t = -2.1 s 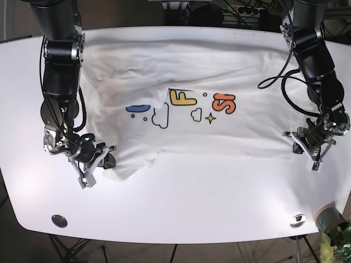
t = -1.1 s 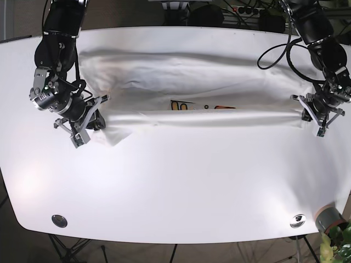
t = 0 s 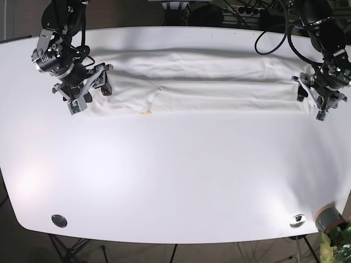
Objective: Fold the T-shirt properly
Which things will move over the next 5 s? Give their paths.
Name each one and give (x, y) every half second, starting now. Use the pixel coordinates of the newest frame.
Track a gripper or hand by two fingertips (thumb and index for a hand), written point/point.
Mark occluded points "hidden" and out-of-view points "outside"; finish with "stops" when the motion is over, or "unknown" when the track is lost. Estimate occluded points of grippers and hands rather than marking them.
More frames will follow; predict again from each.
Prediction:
white printed T-shirt: (196, 83) (196, 83) (194, 93) (192, 102) (191, 102) (190, 102) (187, 102) (177, 102) (167, 101) (160, 102) (156, 102)
robot's left gripper: (315, 108)/(300, 102) (302, 97)/(288, 93) (304, 99)/(291, 97) (308, 105)/(294, 104) (318, 104)/(300, 105) (307, 106)/(292, 110) (296, 110)/(286, 112) (293, 106)/(290, 106) (239, 112)/(235, 110) (204, 121)/(201, 119) (194, 119)/(181, 113)
robot's right gripper: (109, 96)/(91, 101) (131, 97)/(115, 101) (126, 107)/(116, 108) (113, 117)/(102, 118) (119, 116)/(107, 117) (119, 116)/(108, 117) (120, 116)/(109, 117) (121, 116)/(110, 117) (125, 114)/(115, 115) stops

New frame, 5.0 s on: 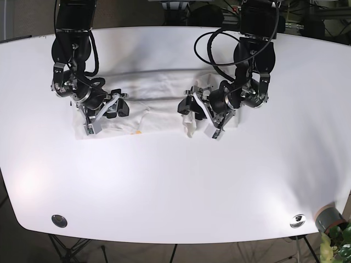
white printed T-shirt: (156, 102) (156, 102) (156, 102) (152, 104) (149, 104) (153, 102) (156, 102) (154, 106) (149, 111) (155, 112) (162, 112)
robot's left gripper: (194, 119)/(181, 113) (172, 121)/(159, 112) (211, 106)/(202, 98) (214, 92)/(210, 87) (210, 94)/(207, 88) (230, 115)/(218, 104) (234, 102)/(220, 93) (231, 107)/(218, 98) (212, 117)/(199, 107) (201, 114)/(188, 103) (201, 114)/(188, 103)
robot's right gripper: (126, 115)/(115, 116) (125, 115)/(115, 116) (129, 121)/(119, 121) (110, 131)/(102, 129) (72, 129)/(65, 125) (74, 119)/(63, 111) (106, 117)/(95, 109) (96, 112)/(94, 111) (96, 125)/(94, 125) (142, 125)/(139, 126) (167, 127)/(164, 128)

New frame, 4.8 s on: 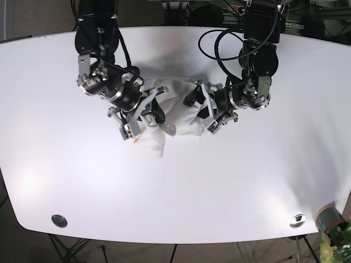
white printed T-shirt: (162, 111) (163, 112) (170, 110) (172, 108) (173, 109) (173, 110) (174, 110) (174, 108) (180, 114) (180, 116) (181, 117)
robot's left gripper: (201, 114)/(188, 103) (201, 114)/(188, 104) (215, 123)/(202, 114) (259, 135)/(242, 128) (291, 124)/(274, 118) (271, 125)/(254, 116) (209, 122)/(195, 108) (206, 107)/(194, 94) (233, 123)/(219, 112) (228, 113)/(214, 103) (223, 117)/(211, 110)
robot's right gripper: (161, 122)/(158, 123) (185, 116)/(170, 124) (182, 119)/(160, 127) (173, 115)/(153, 122) (195, 108)/(187, 113) (204, 134)/(196, 139) (144, 140)/(136, 141) (141, 132)/(134, 132) (137, 130)/(130, 130) (134, 140)/(126, 141) (130, 128)/(123, 129)

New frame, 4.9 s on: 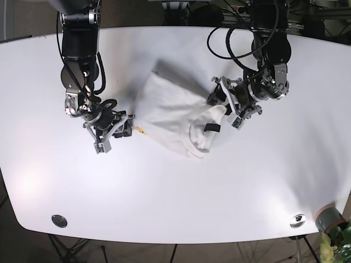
white printed T-shirt: (180, 116) (187, 119) (194, 123) (196, 123) (205, 124) (255, 123) (321, 112) (339, 103) stops
robot's left gripper: (224, 114)/(211, 105) (226, 143)/(215, 137) (243, 160)/(232, 155) (232, 167)/(208, 158) (200, 141)/(177, 130) (250, 128)/(229, 120) (334, 107)/(317, 101) (346, 108)/(329, 103) (318, 149)/(300, 137) (270, 148)/(248, 141) (253, 96)/(229, 89)
robot's right gripper: (128, 134)/(121, 135) (137, 110)/(130, 112) (163, 102)/(155, 105) (159, 101)/(151, 105) (135, 110)/(127, 112) (124, 113)/(116, 114) (123, 115)/(116, 116) (124, 118)/(116, 120) (109, 123)/(100, 125) (92, 119)/(82, 121) (84, 92)/(75, 93)

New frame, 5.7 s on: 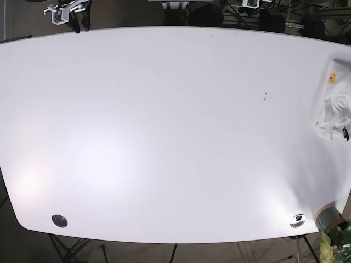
orange T-shirt: hidden hidden (150, 114) (169, 111) (187, 108) (198, 107) stops
robot's left gripper: (248, 9)/(225, 5) outside outside (255, 14)/(232, 9) (269, 50)/(243, 45) (274, 69)/(243, 65) (271, 79)/(241, 76) (270, 77)/(241, 74) (269, 77)/(240, 74) (268, 80)/(240, 77) (268, 81)/(240, 79)
robot's right gripper: (88, 29)/(80, 30) outside outside outside (77, 27)/(69, 27) (92, 71)/(83, 72) (97, 110)/(88, 112) (131, 123)/(119, 129) (162, 139)/(143, 150) (180, 154)/(163, 166) (186, 143)/(169, 155)

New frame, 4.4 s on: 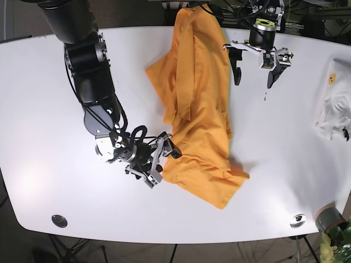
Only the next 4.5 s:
orange T-shirt: (198, 107) (198, 107) (198, 107) (190, 111) (163, 140) (146, 190) (144, 211) (145, 213) (146, 215) (147, 217)
human hand: outside outside outside outside outside outside (318, 168)/(331, 167) (318, 133)/(330, 128) outside outside
robot's left gripper: (269, 81)/(240, 78) (268, 81)/(240, 79) (269, 85)/(241, 83) (269, 85)/(241, 83) (264, 85)/(236, 82) (241, 94)/(211, 88) (242, 118)/(212, 112) (214, 140)/(186, 131) (207, 164)/(180, 154) (174, 172)/(150, 159)
robot's right gripper: (178, 156)/(160, 168) (186, 146)/(169, 158) (183, 140)/(172, 147) (180, 151)/(178, 152) (161, 200)/(159, 202) outside outside outside stops

